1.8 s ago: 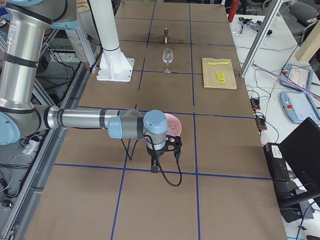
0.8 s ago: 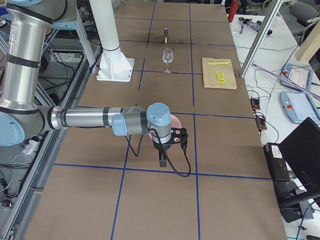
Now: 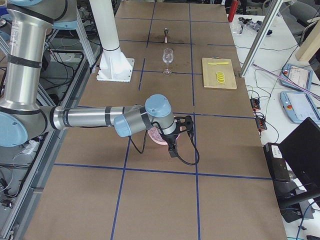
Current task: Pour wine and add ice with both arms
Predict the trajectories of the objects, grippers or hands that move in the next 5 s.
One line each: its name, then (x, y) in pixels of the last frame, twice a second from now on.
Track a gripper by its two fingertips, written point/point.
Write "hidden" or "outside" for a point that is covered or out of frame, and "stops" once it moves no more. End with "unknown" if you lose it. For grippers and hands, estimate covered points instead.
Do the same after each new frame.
robot's left gripper: outside outside (192, 2)/(187, 6) (184, 19)/(181, 24) (176, 26)/(173, 30) (173, 28)/(170, 33) (171, 30)/(169, 35) (169, 32)/(167, 37) (168, 33)/(166, 38) (168, 37)/(166, 39) (167, 37)/(166, 40)

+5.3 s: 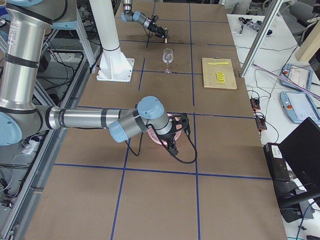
steel jigger: (166, 35) (166, 33) (166, 31) (166, 30) (167, 32) (168, 35) (169, 37) (172, 38) (175, 39) stops
robot's left gripper: (167, 38)/(166, 40) (167, 37)/(167, 38) (167, 35)/(167, 36) (168, 31)/(167, 33) (169, 33)/(168, 34) (170, 37)/(169, 38) (171, 40)/(169, 41) (175, 41)/(174, 43) (176, 42)/(175, 43) stops

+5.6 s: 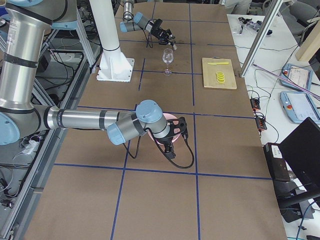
steel jigger: (173, 43) (173, 42) (174, 41) (174, 40) (175, 39) (175, 39) (174, 40) (173, 41) (172, 39) (172, 36) (172, 34)
robot's left gripper: (175, 44)/(174, 46) (176, 43)/(174, 46) (176, 42)/(175, 44) (177, 41)/(176, 43) (178, 40)/(177, 43) (178, 40)/(177, 42) (177, 40)/(176, 43) (175, 41)/(174, 44) (174, 40)/(174, 43) (174, 36)/(173, 39) (174, 34)/(173, 37)

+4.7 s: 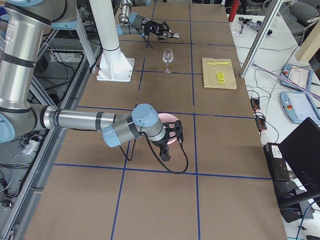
steel jigger: (171, 35) (172, 33) (172, 30) (171, 28) (169, 25) (169, 27) (168, 29) (168, 31) (168, 32) (168, 34) (168, 35)
robot's left gripper: (174, 36)/(173, 39) (174, 34)/(173, 37) (175, 30)/(174, 33) (173, 28)/(172, 30) (171, 26)/(169, 28) (170, 26)/(169, 27) (170, 29)/(168, 31) (169, 33)/(168, 34) (169, 36)/(168, 37) stops

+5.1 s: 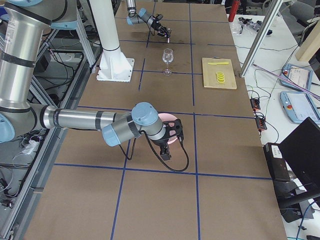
robot's left gripper: (170, 38)/(169, 39) (170, 38)/(168, 39) (171, 35)/(168, 39) (173, 29)/(169, 34) (174, 24)/(170, 28) (180, 17)/(176, 22) (195, 10)/(190, 17) outside/(200, 7) outside outside outside

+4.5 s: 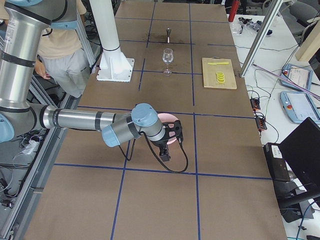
clear ice cube: hidden hidden hidden hidden (165, 132) (165, 132) (165, 132) (164, 132) (164, 131) (168, 124) (175, 112)
robot's right gripper: (167, 140)/(169, 157) (167, 140)/(169, 157) (168, 137)/(170, 154) (170, 123)/(171, 139) (170, 116)/(171, 130) (169, 117)/(169, 130) (166, 122)/(166, 132) (164, 125)/(165, 133) (164, 128)/(164, 132) (167, 125)/(167, 127) (178, 104)/(179, 107)

